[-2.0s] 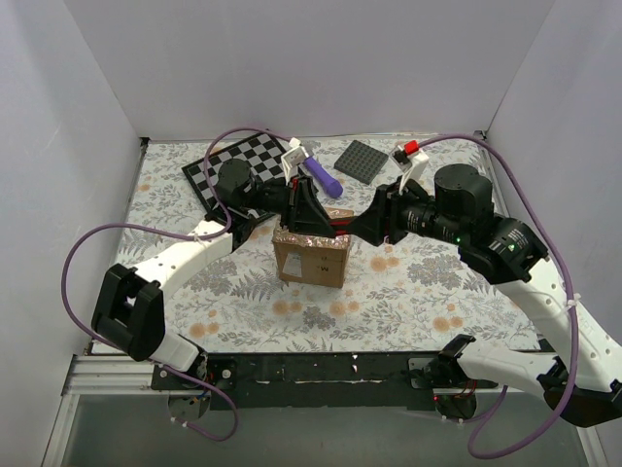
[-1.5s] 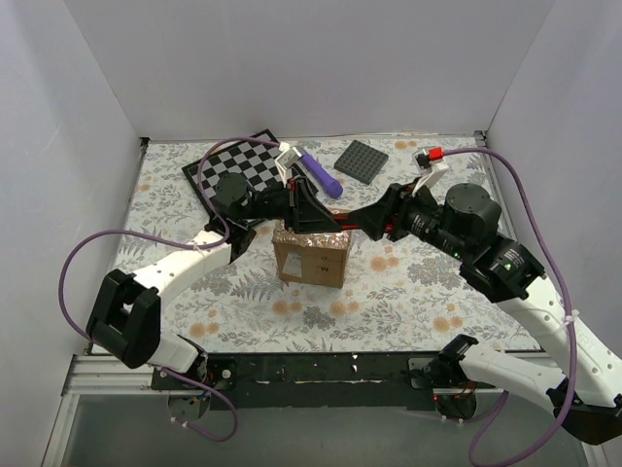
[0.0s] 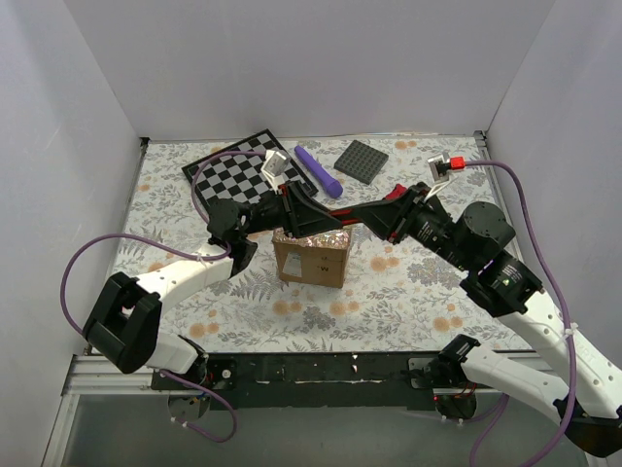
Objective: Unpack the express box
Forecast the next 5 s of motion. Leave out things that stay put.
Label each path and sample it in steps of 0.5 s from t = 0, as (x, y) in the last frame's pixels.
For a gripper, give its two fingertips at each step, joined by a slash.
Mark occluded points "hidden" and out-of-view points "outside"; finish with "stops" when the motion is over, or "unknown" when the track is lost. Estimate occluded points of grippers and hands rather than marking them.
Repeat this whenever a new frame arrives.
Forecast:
red and black utility knife: (347, 215) (372, 218) (387, 228) (386, 234) (386, 233) (387, 233) stops
robot's left gripper: (344, 221)/(343, 222) (325, 202)/(336, 204) (288, 180)/(315, 180) (298, 203)/(324, 208) (294, 201)/(325, 205) (267, 190)/(295, 188) (267, 219)/(288, 217) (278, 222)/(291, 222) (283, 229)/(288, 229) stops
robot's right gripper: (354, 207)/(357, 205) (395, 206)/(399, 206) (403, 227)/(406, 229) (399, 230)/(402, 233) (396, 227)/(399, 229) (401, 229)/(404, 231) (404, 232)/(407, 234) (401, 231)/(404, 234) (399, 225)/(403, 228) (399, 225)/(402, 227) (405, 226)/(408, 229)

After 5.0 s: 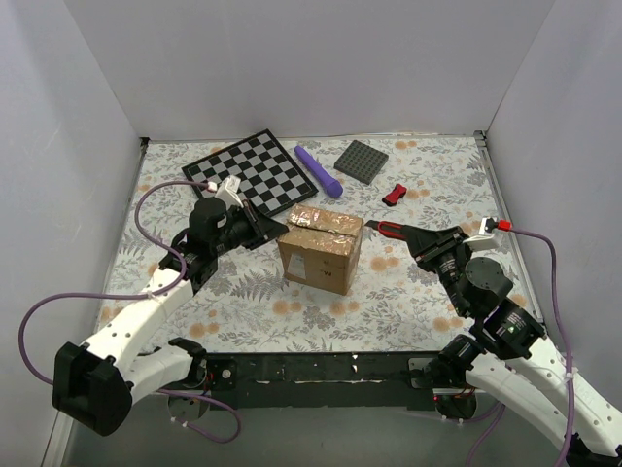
red and black utility knife: (391, 230) (385, 227) (386, 228) (385, 231) (385, 229) (385, 228) (384, 229) (384, 229) (382, 229) (380, 229) (378, 234)
robot's right gripper: (405, 226)/(408, 229) (399, 223)/(402, 226) (400, 225)/(402, 228) (399, 228)/(402, 231) (400, 227)/(403, 230) (399, 226)/(401, 229) (400, 226)/(403, 229) (400, 227)/(402, 230) (396, 228)/(399, 231) (391, 230)/(393, 233) (384, 231)/(387, 233)

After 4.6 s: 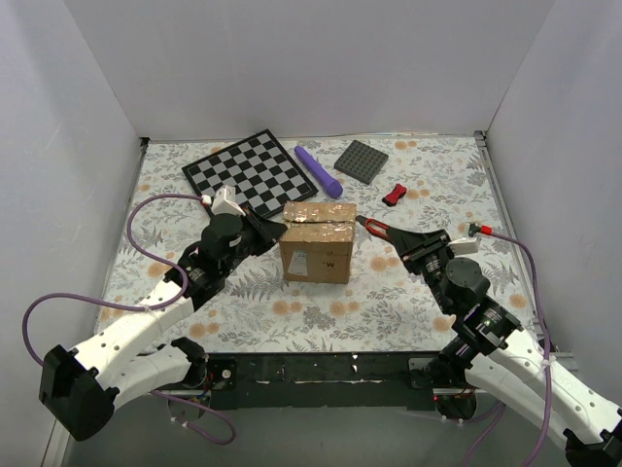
taped cardboard box: (318, 242) (316, 244) (316, 246) (316, 248) (318, 253) (307, 257) (303, 260) (303, 264) (323, 274) (335, 282) (335, 282)
red and black utility knife: (379, 229) (377, 236) (376, 240) (376, 243) (378, 252) (367, 261) (363, 266) (357, 274) (379, 266) (394, 262) (398, 256)
robot's left gripper: (283, 227)/(285, 225) (281, 226)/(283, 224) (280, 226)/(282, 224) (281, 225)/(284, 224) (279, 225)/(281, 223) (269, 223)/(271, 221) (262, 225)/(264, 224) (263, 225)/(264, 224) (260, 223)/(274, 210) (253, 223)/(268, 210) (264, 259)/(271, 253)
robot's right gripper: (389, 230)/(391, 233) (384, 233)/(387, 235) (388, 242)/(390, 244) (385, 243)/(387, 245) (388, 251)/(390, 253) (377, 260)/(378, 263) (373, 263)/(375, 266) (368, 269)/(370, 271) (391, 259)/(394, 260) (416, 262)/(420, 262) (406, 249)/(411, 250)

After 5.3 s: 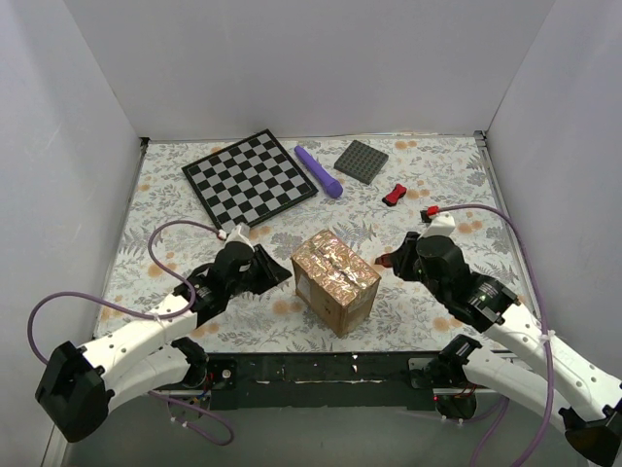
taped cardboard box: (335, 282) (338, 277) (327, 274) (327, 274) (328, 274) (322, 264) (321, 254) stops
red and black utility knife: (389, 260) hidden (365, 270) hidden hidden hidden hidden (385, 227) (364, 227) (339, 238) (328, 250)
robot's left gripper: (285, 275)/(290, 272) (298, 268)/(305, 265) (277, 244)/(293, 236) (265, 222)/(286, 210) (288, 262)/(299, 257) (289, 258)/(302, 254) (281, 232)/(302, 224) (254, 207)/(278, 196) (290, 226)/(306, 224) (297, 239)/(306, 239) (301, 240)/(305, 240)
robot's right gripper: (392, 255)/(398, 255) (365, 271)/(371, 270) (365, 264)/(371, 263) (381, 235)/(388, 233) (367, 272)/(373, 269) (350, 261)/(356, 259) (352, 248)/(358, 247) (381, 232)/(388, 231) (368, 218)/(374, 214) (335, 242)/(339, 235) (322, 265)/(325, 257)

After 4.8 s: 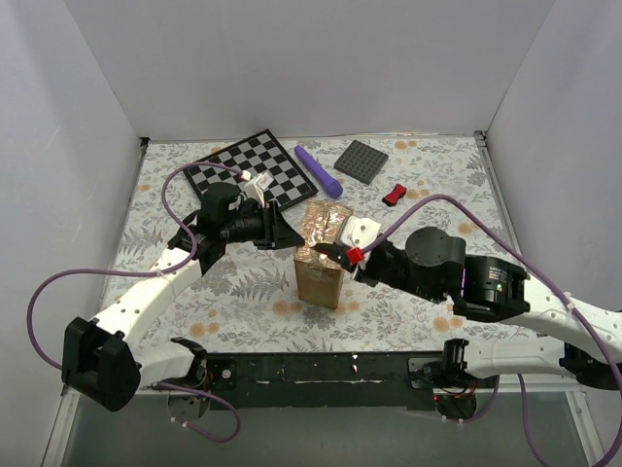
taped cardboard box: (324, 253) (325, 253) (325, 253) (325, 255) (326, 258) (316, 249) (303, 238) stops
red and black utility knife: (328, 250) hidden (325, 266) (324, 266) (324, 265) (320, 256) (304, 265) (300, 262) (295, 259) (292, 255) (294, 254)
robot's left gripper: (300, 241)/(305, 241) (301, 240)/(305, 240) (303, 240)/(305, 240) (300, 244)/(309, 243) (305, 243)/(306, 243) (294, 235)/(296, 234) (279, 225)/(281, 224) stops
robot's right gripper: (329, 252)/(332, 244) (322, 272)/(324, 264) (318, 271)/(321, 264) (319, 270)/(323, 263) (320, 271)/(323, 264) (322, 260)/(326, 253) (299, 272)/(301, 265) (293, 268)/(296, 262) (288, 264)/(291, 258) (287, 261)/(289, 254) (287, 258)/(290, 252)

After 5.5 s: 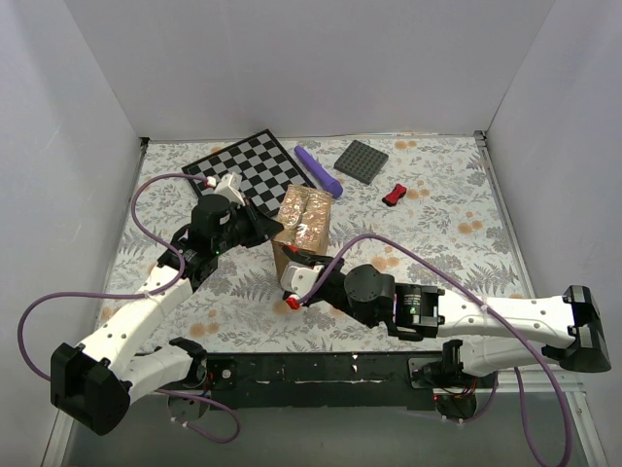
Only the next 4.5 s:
red and black utility knife: (296, 253) (300, 255) (304, 256) (308, 257) (314, 256) (315, 248) (295, 257) stops
robot's right gripper: (292, 259)/(295, 253) (297, 261)/(300, 255) (302, 261)/(305, 254) (308, 262)/(311, 256) (315, 264)/(318, 257) (310, 250)/(313, 243) (295, 263)/(298, 256) stops

